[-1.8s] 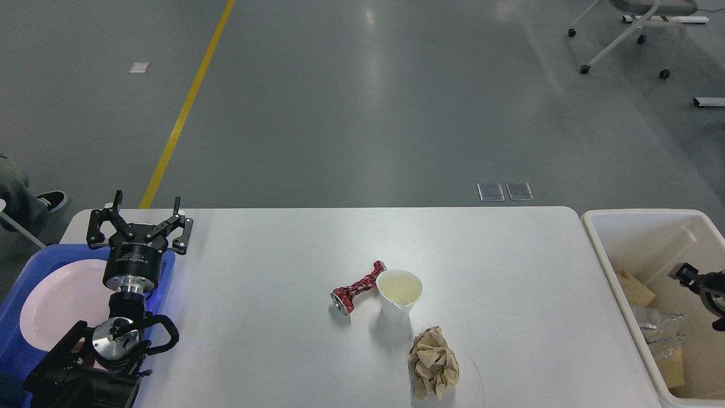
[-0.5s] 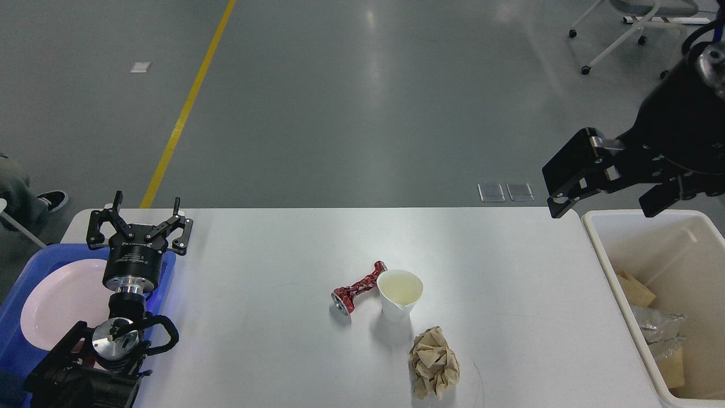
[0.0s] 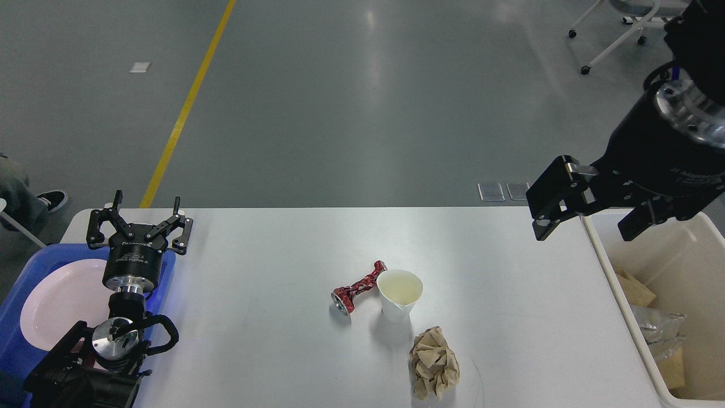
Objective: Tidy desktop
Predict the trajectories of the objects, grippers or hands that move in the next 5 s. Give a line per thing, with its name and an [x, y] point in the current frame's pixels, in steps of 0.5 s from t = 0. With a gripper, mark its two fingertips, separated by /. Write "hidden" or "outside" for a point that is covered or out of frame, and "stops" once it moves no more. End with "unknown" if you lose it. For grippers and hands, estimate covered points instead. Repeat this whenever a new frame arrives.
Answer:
crumpled brown paper: [434, 363] [434, 363] [434, 363] [434, 363] [434, 361] [431, 360] [431, 356] [473, 327] [521, 244] [558, 206] [620, 244]
robot's right gripper: [528, 244]/[601, 245] [446, 305]/[501, 313] [425, 341]/[474, 349] [419, 352]/[466, 359] [417, 355]/[460, 362] [434, 370]/[434, 370] [437, 366]/[437, 366] [472, 346]/[472, 346] [527, 246]/[527, 246] [558, 213]/[558, 213] [654, 231]/[654, 231]

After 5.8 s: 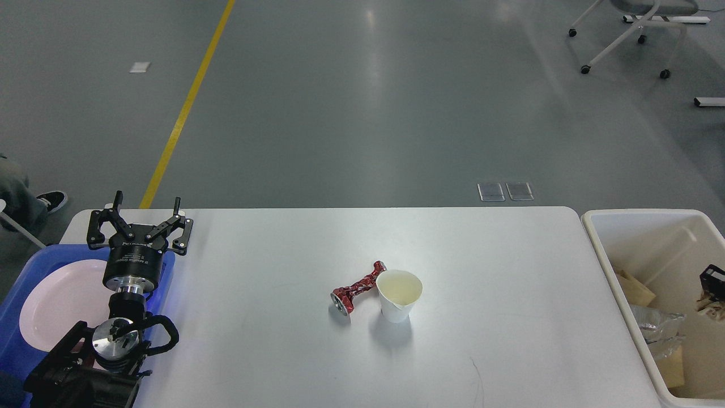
crumpled brown paper: [715, 303] [687, 322] [679, 331] [681, 331] hidden [684, 388] stops
robot's right gripper: outside [683, 336]/[683, 336] [671, 324]/[719, 356] [676, 315]/[724, 348] [655, 291]/[706, 316] [595, 251]/[649, 263] [550, 231]/[616, 235] [499, 202]/[572, 208] [494, 201]/[567, 207] [454, 224]/[515, 232] [417, 274]/[466, 282]

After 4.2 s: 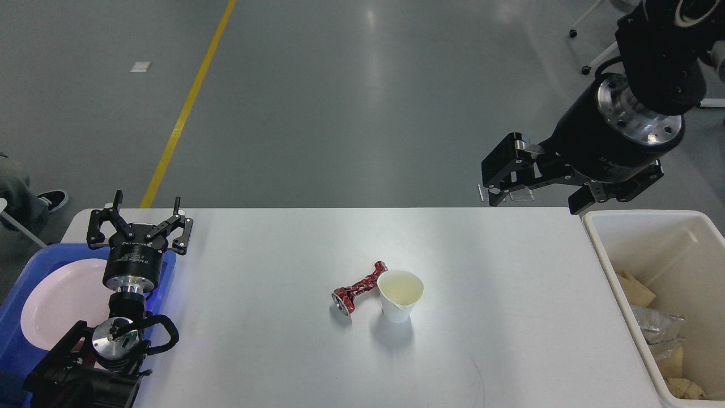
white paper cup: [399, 295] [399, 295] [399, 295] [399, 295] [394, 297] [395, 289] [441, 282] [519, 230] [581, 208] [639, 237] [693, 280]
robot's right gripper: [493, 202]/[566, 209] [438, 251]/[493, 259] [406, 282]/[453, 291] [400, 287]/[438, 298] [414, 301]/[414, 301] [414, 295]/[414, 295] [464, 287]/[464, 287] [541, 238]/[541, 238] [594, 216]/[594, 216] outside [723, 300]/[723, 300]

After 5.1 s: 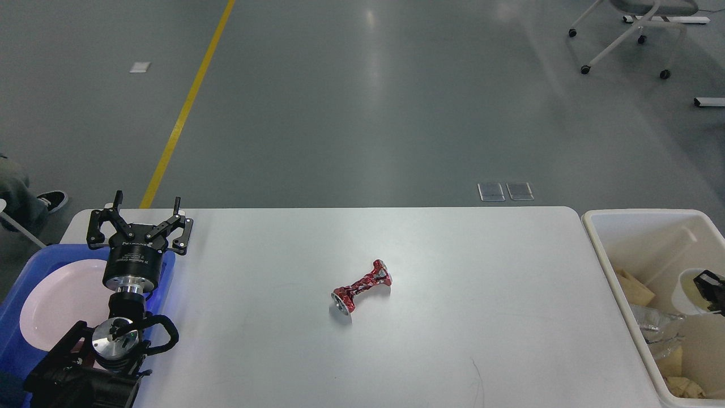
white paper cup: [693, 292] [667, 326] [664, 330] [663, 339] hidden hidden hidden hidden hidden hidden hidden
robot's right gripper: [724, 311]/[724, 311] [691, 334]/[691, 334] [686, 346]/[686, 346] [686, 317]/outside [675, 295]/[723, 327] [570, 239]/[621, 255] [531, 194]/[596, 194] [498, 185]/[569, 183] [465, 200]/[523, 206] [386, 273]/[427, 288] [351, 283]/[381, 307]

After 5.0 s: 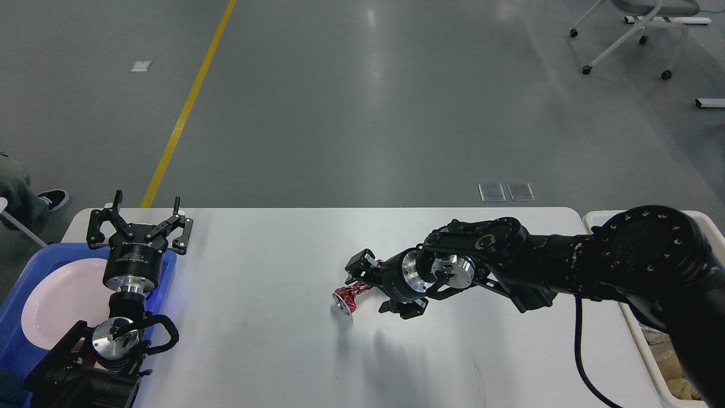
crushed red can: [362, 287] [362, 287] [362, 287] [362, 287] [361, 287] [362, 287] [364, 289] [365, 295] [356, 279] [389, 253] [443, 218]
robot's right gripper: [351, 282]/[382, 307] [351, 286]/[378, 310] [340, 288]/[362, 316] [335, 282]/[355, 312] [339, 287]/[358, 315] [340, 289]/[357, 314] [343, 296]/[355, 313] [345, 308]/[345, 308] [328, 291]/[328, 291] [372, 279]/[372, 279] [438, 245]/[438, 245]

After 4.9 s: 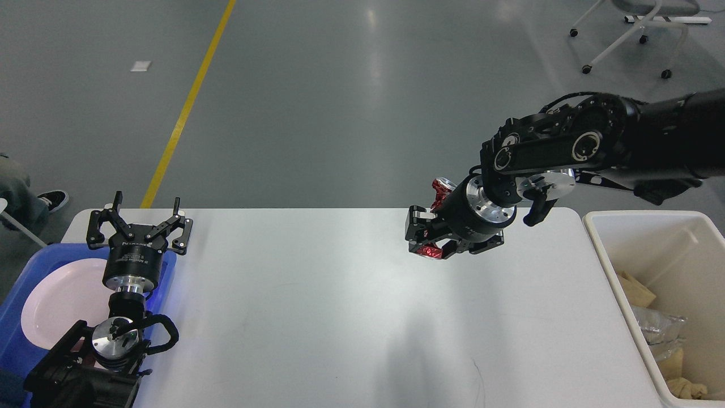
crushed red can: [436, 219] [495, 211] [643, 223] [712, 286] [701, 318] [696, 328] [673, 344] [675, 374] stops
robot's right gripper: [432, 249]/[432, 249] [489, 249]/[489, 249] [629, 255]/[629, 255] [720, 302]/[720, 302] [703, 335]/[703, 335] [677, 328]/[720, 354] [681, 317]/outside [703, 232]/outside [641, 178]/[628, 221] [596, 166]/[557, 194] [589, 177]/[545, 200]

